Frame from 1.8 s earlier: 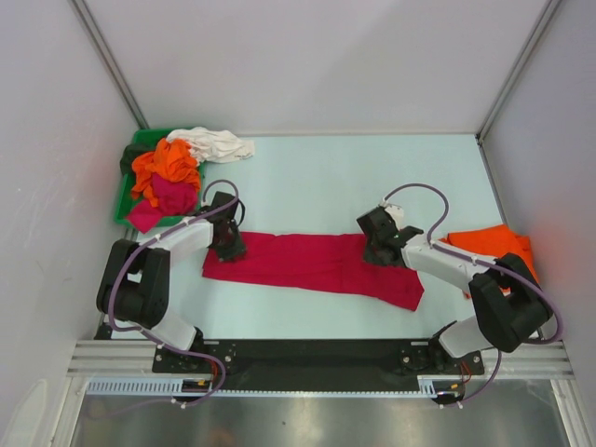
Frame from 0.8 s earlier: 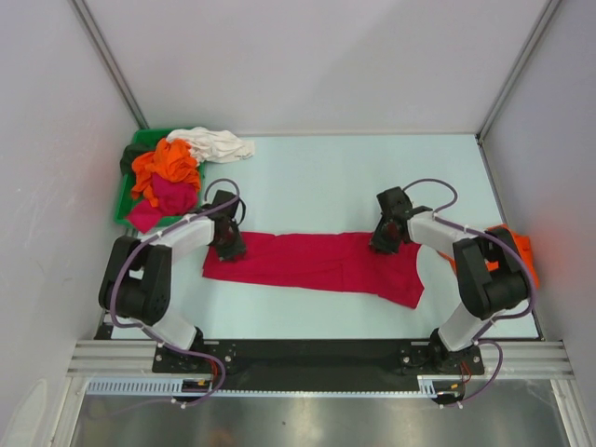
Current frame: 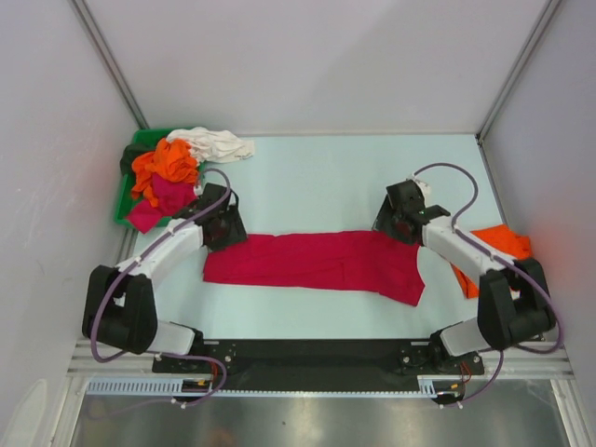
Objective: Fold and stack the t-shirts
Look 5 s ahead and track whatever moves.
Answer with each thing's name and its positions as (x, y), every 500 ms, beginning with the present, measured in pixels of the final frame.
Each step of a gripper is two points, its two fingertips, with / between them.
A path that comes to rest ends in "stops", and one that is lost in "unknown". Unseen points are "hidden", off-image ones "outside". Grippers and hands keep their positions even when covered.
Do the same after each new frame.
crimson t-shirt: (319, 262) (319, 262) (319, 262) (319, 262) (319, 262) (319, 262) (319, 261) (318, 259) (314, 254) (308, 245) (307, 238)
robot's left gripper: (226, 248)/(244, 241) (225, 256)/(241, 250) (232, 238)/(248, 232) (239, 226)/(245, 223) (233, 222)/(233, 222) (234, 225)/(234, 225) (236, 233)/(236, 233) (236, 243)/(236, 243) (241, 260)/(241, 260) (250, 273)/(250, 273) (264, 281)/(264, 281)
robot's right gripper: (378, 229)/(398, 237) (383, 256)/(402, 264) (375, 280)/(395, 286) (374, 298)/(390, 303) (383, 310)/(383, 310) (383, 309)/(383, 309) (382, 295)/(382, 295) (395, 283)/(395, 283) (394, 257)/(394, 257) (377, 217)/(377, 217) (362, 197)/(362, 197)

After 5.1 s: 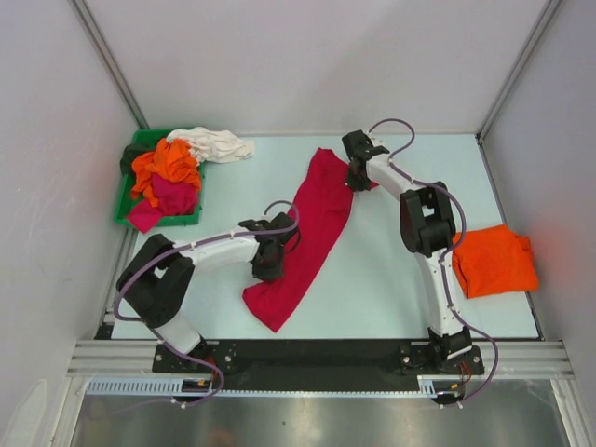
robot's left gripper: (271, 281)/(271, 281) (297, 284)/(297, 284) (309, 282)/(310, 282) (282, 235)/(300, 235) (294, 209)/(298, 209) (304, 204)/(307, 204) (306, 205)/(309, 205) (307, 204)/(312, 203) (298, 201)/(306, 200) (274, 239)/(283, 239) (287, 260)/(294, 260)
robot's right gripper: (355, 190)/(355, 190) (340, 185)/(340, 185) (342, 192)/(343, 192) (344, 173)/(357, 176) (326, 246)/(332, 245) (317, 266)/(323, 265) (311, 279)/(315, 278) (306, 294)/(310, 293) (312, 287)/(326, 286) (334, 269)/(349, 269) (328, 224)/(335, 225)

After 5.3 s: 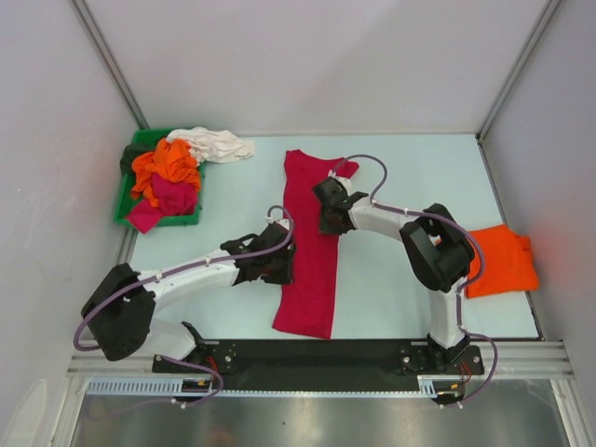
robot's left gripper: (287, 279)/(292, 279) (290, 293)/(294, 294) (289, 294)/(294, 294) (278, 275)/(290, 277) (267, 299)/(276, 299) (270, 306)/(280, 306) (273, 313)/(279, 313) (271, 317)/(278, 318) (267, 321)/(274, 322) (268, 321)/(278, 322) (265, 317)/(275, 317)
robot's right gripper: (325, 231)/(329, 232) (326, 223)/(328, 224) (340, 212)/(343, 213) (329, 217)/(341, 218) (341, 291)/(354, 292) (325, 318)/(338, 318) (321, 326)/(334, 327) stops

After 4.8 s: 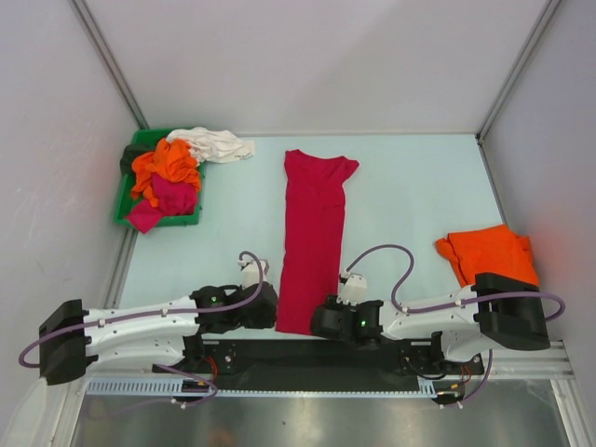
crimson t-shirt: (314, 241) (314, 241) (314, 241) (314, 241) (314, 241) (314, 241) (315, 242) (316, 239) (316, 228) (317, 216) (317, 209)
robot's left gripper: (265, 316)/(275, 317) (267, 319)/(276, 320) (270, 317)/(280, 318) (273, 324)/(279, 325) (278, 327)/(278, 327) (279, 328)/(279, 328) (281, 326)/(281, 326) (287, 315)/(287, 315) (291, 295)/(291, 295) (288, 256)/(288, 256) (290, 218)/(290, 218)
robot's right gripper: (322, 325)/(335, 327) (322, 325)/(334, 327) (320, 325)/(333, 327) (320, 327)/(331, 329) (322, 329)/(332, 331) (329, 331)/(330, 332) (333, 332)/(334, 332) (341, 325)/(342, 325) (347, 293)/(348, 293) (344, 254)/(344, 254) (345, 216)/(346, 216)

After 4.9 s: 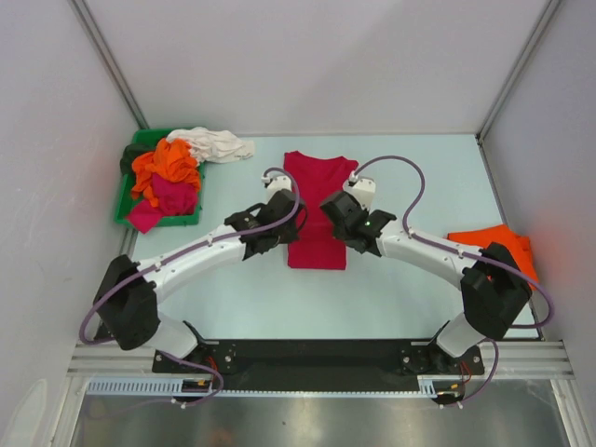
robot's left gripper: (290, 230)/(290, 230) (291, 205)/(291, 205) (292, 196)/(292, 196) (276, 191)/(293, 188) (283, 188)/(292, 186) (301, 222)/(301, 222) (306, 226)/(306, 226) (303, 231)/(303, 231) (284, 232)/(296, 230) (278, 240)/(291, 238) (282, 244)/(293, 242)
robot's right gripper: (345, 227)/(345, 227) (342, 205)/(343, 205) (341, 198)/(341, 198) (341, 196)/(354, 198) (338, 199)/(338, 199) (333, 210)/(333, 210) (328, 193)/(328, 193) (337, 175)/(338, 175) (334, 209)/(351, 212) (339, 242)/(355, 245) (344, 247)/(350, 248)

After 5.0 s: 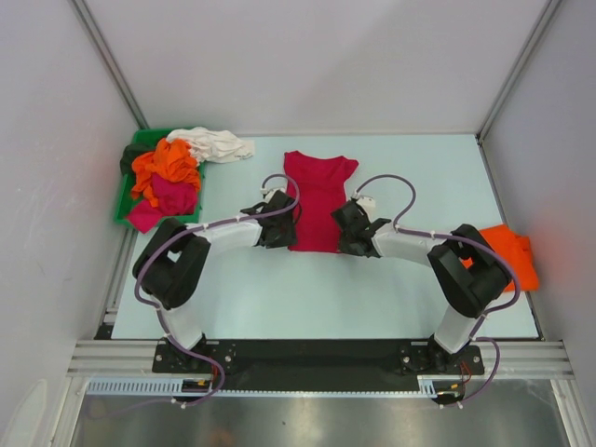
crimson t-shirt: (317, 202) (317, 204) (315, 225) (313, 247) (312, 243) (312, 230) (311, 221) (311, 216) stops
robot's left gripper: (282, 244)/(293, 242) (291, 244)/(291, 244) (289, 270)/(289, 270) (283, 301)/(283, 301) (287, 271)/(287, 271) (283, 241)/(283, 241) (280, 204)/(280, 204) (284, 192)/(284, 192) (277, 187)/(283, 186) (276, 186)/(288, 183) (290, 213)/(298, 212)
robot's right gripper: (344, 247)/(350, 248) (344, 248)/(344, 248) (345, 274)/(345, 274) (346, 305)/(346, 305) (351, 283)/(351, 283) (353, 239)/(353, 239) (345, 199)/(345, 199) (342, 187)/(342, 187) (337, 186)/(343, 187) (332, 183)/(335, 184) (327, 216)/(327, 216)

